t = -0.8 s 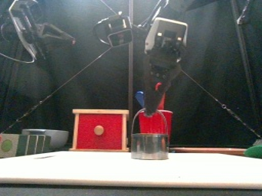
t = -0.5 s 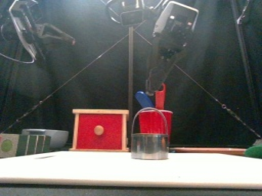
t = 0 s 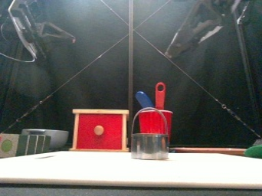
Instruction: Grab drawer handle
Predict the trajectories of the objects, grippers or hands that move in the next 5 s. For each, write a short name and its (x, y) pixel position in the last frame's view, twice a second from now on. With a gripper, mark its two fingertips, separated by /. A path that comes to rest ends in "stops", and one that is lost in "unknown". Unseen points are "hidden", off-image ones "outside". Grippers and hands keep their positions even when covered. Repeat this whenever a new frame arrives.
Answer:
left gripper: (75, 39)/(74, 41) (73, 37)/(73, 40) (79, 39)/(79, 42) (86, 43)/(85, 46) (84, 57)/(83, 60) (81, 73)/(80, 77) (81, 81)/(79, 85) (86, 93)/(84, 98) (92, 104)/(87, 112) (97, 114)/(88, 125) (102, 122)/(90, 136)
right gripper: (169, 57)/(166, 54) (179, 67)/(176, 64) (174, 65)/(171, 62) (140, 59)/(138, 56) (108, 75)/(106, 72) (90, 104)/(88, 101) (86, 110)/(84, 107) stops

